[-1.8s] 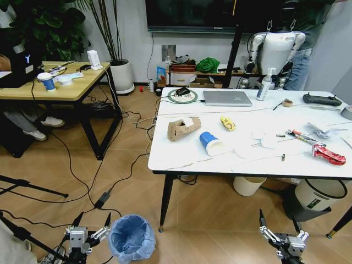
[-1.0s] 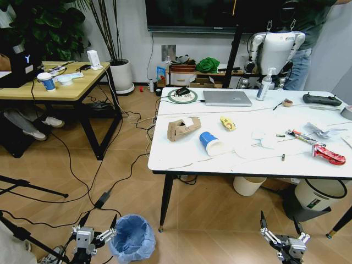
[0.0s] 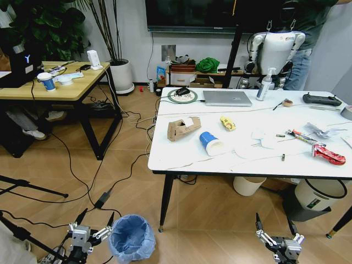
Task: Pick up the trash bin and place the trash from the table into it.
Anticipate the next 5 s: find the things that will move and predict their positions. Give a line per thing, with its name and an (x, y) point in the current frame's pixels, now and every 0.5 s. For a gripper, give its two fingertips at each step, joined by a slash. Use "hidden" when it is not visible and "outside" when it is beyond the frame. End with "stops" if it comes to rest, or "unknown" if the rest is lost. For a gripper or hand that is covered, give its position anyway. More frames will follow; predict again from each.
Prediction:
trash bin with blue liner: (131, 238) (131, 238) (131, 237) (131, 236) (130, 235) (130, 234) (129, 232) (128, 231) (127, 230) (126, 229) (125, 227)
blue paper cup: (211, 144) (211, 144) (212, 141) (213, 137) (215, 133) (215, 129) (216, 125) (218, 121) (219, 116) (220, 112) (221, 107)
brown cardboard piece: (183, 128) (183, 128) (183, 125) (184, 122) (184, 118) (184, 114) (184, 110) (184, 105) (185, 101) (185, 96) (185, 91)

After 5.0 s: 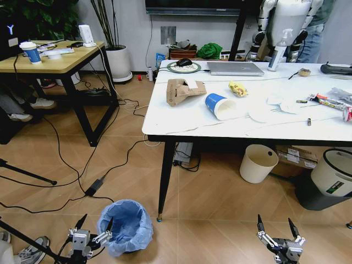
trash bin with blue liner: (125, 227) (124, 226) (123, 224) (122, 223) (122, 222) (122, 222) (122, 222) (122, 222) (121, 222) (121, 225) (120, 231)
blue paper cup: (221, 107) (222, 102) (223, 96) (225, 90) (225, 87) stops
brown cardboard piece: (185, 91) (185, 86) (186, 80) (186, 74) (186, 71) stops
robot's left gripper: (88, 216)/(111, 218) (88, 216)/(112, 219) (88, 217)/(112, 219) (89, 218)/(113, 221) (87, 217)/(111, 221) (73, 213)/(96, 214) (76, 209)/(97, 208) (85, 214)/(104, 214) (88, 214)/(107, 214) (93, 216)/(109, 215) (98, 216)/(105, 215)
robot's right gripper: (287, 220)/(261, 217) (286, 219)/(260, 217) (285, 219)/(259, 217) (285, 219)/(259, 217) (279, 217)/(254, 214) (265, 219)/(242, 216) (265, 223)/(242, 220) stops

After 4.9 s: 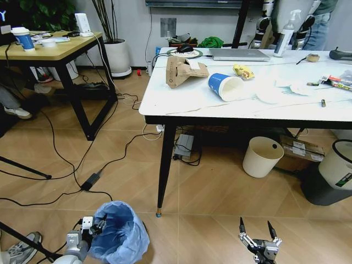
trash bin with blue liner: (119, 233) (123, 226) (128, 224) (135, 228) (141, 232) (158, 228) (156, 228) stops
blue paper cup: (225, 87) (225, 87) (225, 87) (225, 87) (225, 87) (225, 87) (225, 87) (225, 87) (224, 91) (223, 97) (221, 102)
brown cardboard piece: (186, 71) (186, 71) (186, 71) (186, 71) (186, 71) (186, 71) (186, 71) (186, 71) (185, 75) (185, 81) (185, 87)
robot's left gripper: (97, 216)/(106, 215) (102, 216)/(103, 216) (104, 222)/(104, 222) (111, 215)/(111, 215) (119, 216)/(119, 216) (130, 214)/(131, 214) (131, 212)/(132, 212) (126, 212)/(126, 212) (127, 212)/(127, 212) (127, 213)/(127, 213) (126, 216)/(127, 216)
robot's right gripper: (266, 222)/(243, 220) (267, 222)/(244, 219) (268, 222)/(244, 219) (268, 223)/(244, 220) (271, 225)/(247, 222) (273, 227)/(249, 224) (275, 227)/(250, 224) (275, 227)/(251, 224) (277, 227)/(252, 225) stops

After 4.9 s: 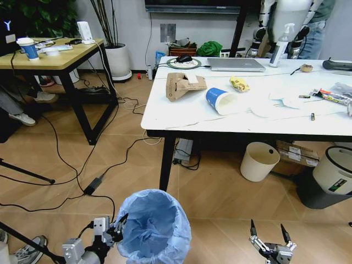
blue paper cup: (222, 101) (221, 106) (219, 111) (218, 116) (217, 121) (216, 125) (214, 129) (214, 133) (213, 137) (212, 140) (211, 143)
brown cardboard piece: (185, 86) (185, 91) (184, 96) (184, 101) (184, 106) (184, 110) (184, 114) (184, 118) (183, 121) (183, 125) (183, 128)
robot's left gripper: (126, 215)/(126, 215) (126, 218)/(127, 218) (128, 220)/(128, 220) (131, 221)/(131, 221) stops
robot's right gripper: (279, 226)/(254, 223) (279, 225)/(254, 221) (280, 223)/(254, 220) (281, 223)/(256, 219) (281, 223)/(256, 219) (280, 222)/(255, 219) (278, 221)/(253, 217) (279, 220)/(254, 216) (277, 218)/(253, 214) (278, 217)/(253, 214) (282, 217)/(256, 214)

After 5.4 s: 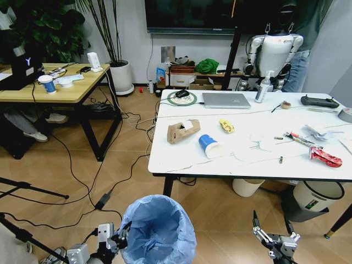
trash bin with blue liner: (158, 234) (156, 233) (152, 230) (147, 229) (145, 231) (144, 230) (142, 229) (141, 228) (146, 230) (154, 231) (161, 230)
blue paper cup: (210, 146) (210, 150) (210, 150) (210, 150) (210, 150) (209, 150) (209, 150) (209, 150) (202, 153) (194, 156) (186, 166)
robot's left gripper: (129, 223)/(130, 223) (128, 223)/(129, 223) (123, 218)/(124, 218) (119, 218)/(120, 218) (116, 221)/(116, 221) (114, 220)/(114, 220) (110, 219)/(110, 219) (111, 219)/(111, 219) (111, 218)/(112, 218) (127, 219)/(128, 219) (132, 216)/(133, 216)
robot's right gripper: (282, 217)/(257, 213) (282, 217)/(256, 214) (287, 188)/(260, 186) (250, 168)/(229, 166) (226, 162)/(208, 160) (216, 152)/(200, 150) (209, 150)/(194, 148) (205, 148)/(199, 147) (203, 148)/(203, 148) (210, 152)/(210, 152) (178, 181)/(178, 181)

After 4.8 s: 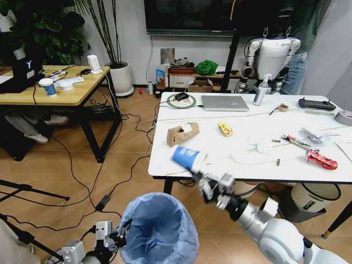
trash bin with blue liner: (159, 232) (164, 226) (168, 220) (170, 218) (164, 221) (159, 222) (156, 221) (152, 221) stops
blue paper cup: (189, 158) (181, 177) (174, 196) (174, 215) (168, 227) (159, 230) (157, 229) (153, 228) stops
robot's left gripper: (130, 220)/(130, 220) (134, 211)/(135, 211) (137, 201)/(137, 201) (143, 204)/(144, 203) (133, 209)/(134, 209) (129, 210)/(130, 210) (125, 212)/(125, 211) stops
robot's right gripper: (186, 171)/(186, 171) (178, 193)/(178, 193) (177, 201)/(177, 202) (179, 198)/(176, 209) (219, 126)/(201, 135) (216, 128)/(198, 129) (188, 126)/(169, 127) (186, 130)/(167, 130) (183, 132)/(165, 132) (181, 131)/(170, 132) (178, 132)/(174, 132)

